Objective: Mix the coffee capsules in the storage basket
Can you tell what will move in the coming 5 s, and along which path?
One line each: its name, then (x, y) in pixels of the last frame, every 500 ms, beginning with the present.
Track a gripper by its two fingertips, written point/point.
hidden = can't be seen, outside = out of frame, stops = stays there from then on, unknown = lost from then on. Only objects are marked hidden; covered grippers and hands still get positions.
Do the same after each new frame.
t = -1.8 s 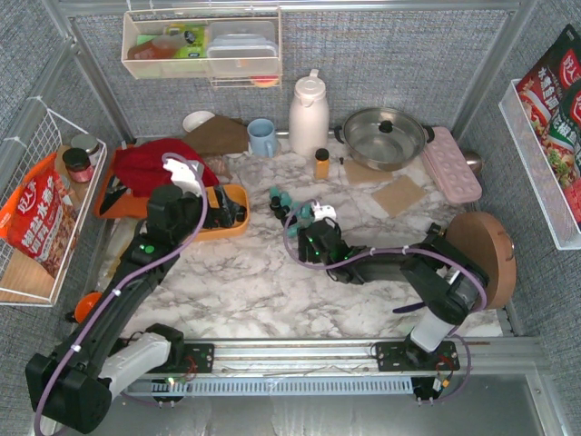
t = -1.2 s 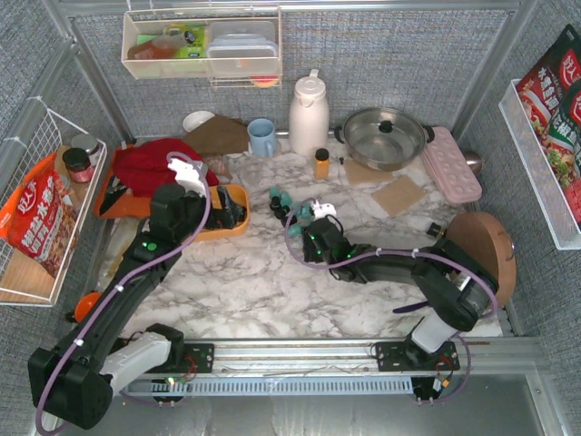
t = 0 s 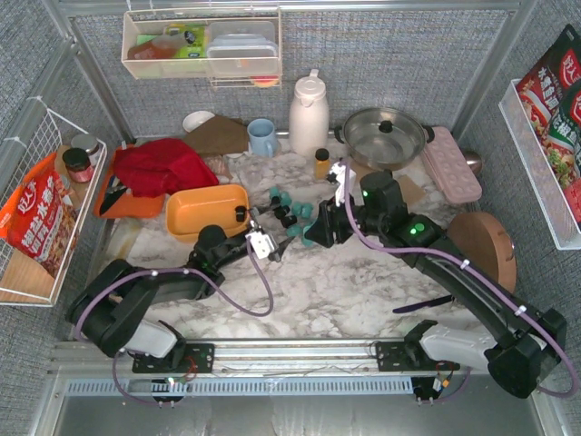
teal coffee capsule: (307, 236) (298, 233) (294, 232) (294, 232) (293, 232) (279, 219) hidden (224, 224) hidden hidden hidden
robot's left gripper: (281, 205)/(295, 236) (299, 207)/(310, 234) (301, 214)/(309, 233) (303, 219)/(309, 236) (303, 220)/(309, 235) (290, 216)/(297, 230) (230, 183)/(246, 187) (208, 204)/(225, 200) (208, 188)/(238, 184) (218, 199)/(246, 206) (215, 211)/(243, 220)
robot's right gripper: (305, 233)/(315, 225) (295, 231)/(304, 226) (291, 233)/(300, 228) (290, 235)/(298, 230) (290, 238)/(304, 228) (305, 233)/(327, 219) (319, 230)/(346, 216) (324, 228)/(352, 217) (318, 237)/(345, 228) (293, 240)/(311, 231) (300, 240)/(316, 233)

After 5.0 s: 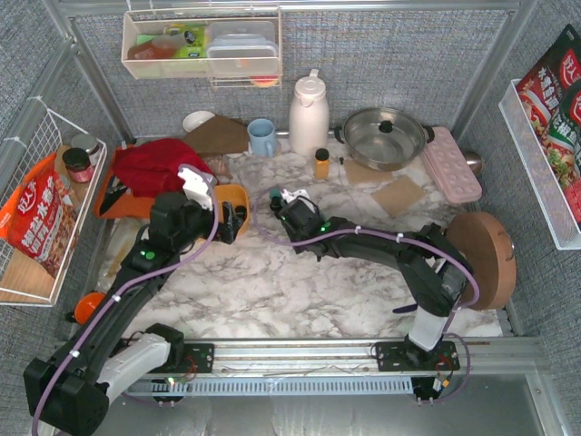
teal coffee capsule: hidden hidden (293, 231) (266, 230) (255, 230) stops
robot's left gripper: (215, 211)/(243, 220) (214, 210)/(243, 219) (223, 214)/(249, 223) (235, 214)/(259, 219) (222, 194)/(249, 196) (197, 178)/(226, 169) (194, 163)/(218, 156) (202, 179)/(224, 176) (203, 175)/(223, 172) (206, 169)/(226, 164) (207, 171)/(227, 166)
robot's right gripper: (301, 240)/(317, 233) (302, 241)/(313, 237) (307, 237)/(308, 237) (313, 237)/(313, 237) (308, 235)/(322, 227) (319, 232)/(335, 226) (324, 228)/(340, 222) stops

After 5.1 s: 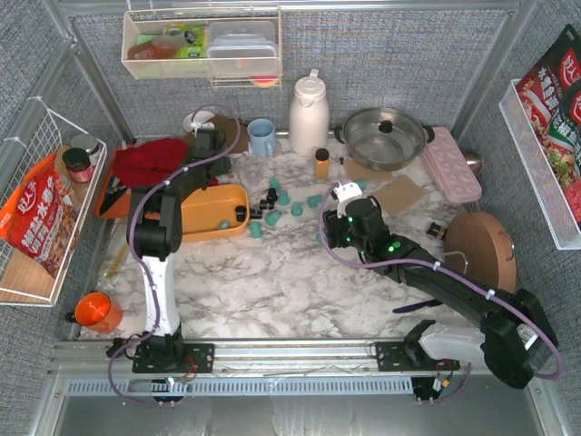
robot's left gripper: (207, 170)/(226, 165) (211, 171)/(228, 166) (214, 168)/(231, 163) (209, 173)/(226, 167) (209, 174)/(224, 168) (210, 174)/(221, 170) (207, 165)/(218, 161) (209, 166)/(221, 163) (213, 202)/(225, 200) (210, 210)/(233, 204) (192, 190)/(220, 180)
robot's right gripper: (325, 229)/(341, 222) (325, 230)/(341, 223) (324, 231)/(340, 223) (324, 230)/(340, 223) (324, 231)/(340, 224) (324, 232)/(340, 224) (324, 232)/(340, 224) (325, 231)/(341, 224) (328, 230)/(345, 224) (338, 236)/(362, 230) (341, 237)/(363, 236)

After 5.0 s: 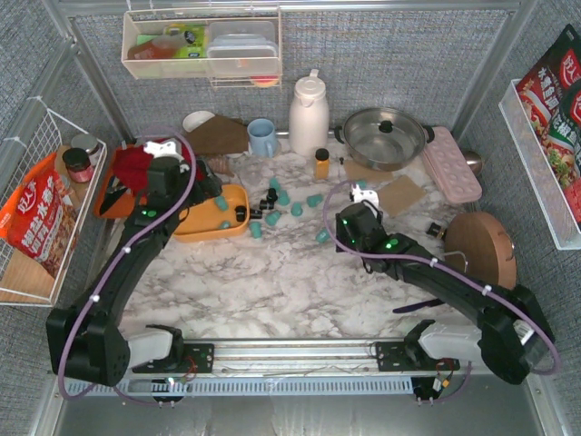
teal coffee capsule: (323, 235) hidden hidden hidden hidden hidden hidden hidden (283, 231) stops
robot's left gripper: (193, 190)/(221, 180) (180, 205)/(211, 198) (181, 201)/(211, 195) (182, 202)/(212, 196) (183, 202)/(212, 197) (184, 203)/(213, 198) (188, 204)/(216, 199) (218, 199)/(241, 199) (256, 205)/(277, 208) (269, 216)/(286, 218) (274, 223)/(287, 225)
robot's right gripper: (341, 237)/(364, 236) (324, 231)/(342, 236) (320, 231)/(337, 241) (316, 234)/(331, 243) (318, 234)/(329, 241) (325, 238)/(332, 242) (320, 232)/(329, 234) (299, 239)/(306, 234) (280, 237)/(284, 229) (276, 236)/(280, 227) (278, 233)/(281, 224)

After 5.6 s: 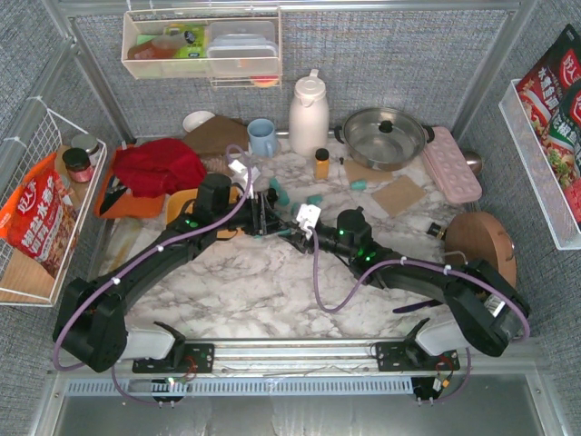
teal coffee capsule: (284, 230) hidden hidden hidden hidden (210, 205) (210, 205) (210, 205) (210, 205) hidden hidden
robot's left gripper: (279, 224)/(288, 225) (278, 220)/(287, 221) (220, 199)/(233, 196) (196, 208)/(218, 200) (182, 192)/(214, 185) (168, 204)/(202, 200) (168, 204)/(202, 200) (170, 205)/(204, 201) (171, 205)/(205, 201) (202, 204)/(229, 201) (254, 210)/(274, 211)
robot's right gripper: (279, 233)/(282, 224) (276, 240)/(288, 213) (289, 236)/(305, 211) (292, 222)/(313, 213) (269, 226)/(282, 216) (250, 232)/(263, 229) (250, 233)/(264, 229) (251, 234)/(264, 229) (257, 233)/(264, 230) (262, 234)/(269, 229) (265, 236)/(270, 229)

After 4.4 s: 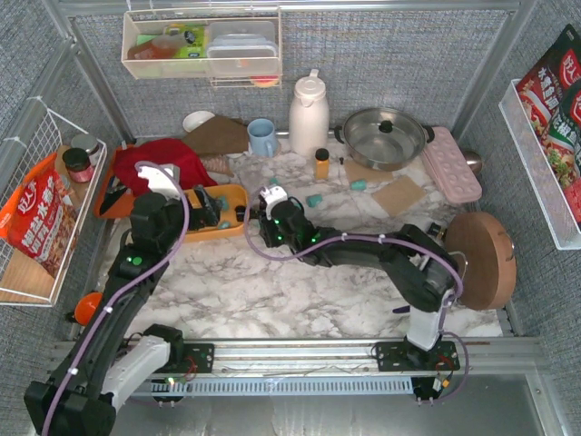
teal coffee capsule: hidden (265, 230) (275, 226) (279, 225) (280, 224) (280, 223) hidden hidden (219, 216) stops
robot's left gripper: (192, 204)/(221, 200) (246, 207)/(267, 207) (261, 213)/(276, 213) (269, 218)/(281, 217) (273, 220)/(282, 220) (273, 215)/(281, 215) (225, 200)/(238, 198) (196, 204)/(221, 193) (185, 190)/(215, 180) (187, 192)/(218, 184) (188, 194)/(218, 187)
robot's right gripper: (261, 231)/(268, 227) (265, 238)/(270, 231) (273, 231)/(278, 224) (275, 229)/(280, 221) (275, 228)/(280, 220) (273, 230)/(284, 213) (284, 218)/(302, 201) (315, 201)/(338, 198) (305, 202)/(325, 199) (304, 202)/(323, 195) (308, 205)/(322, 199)

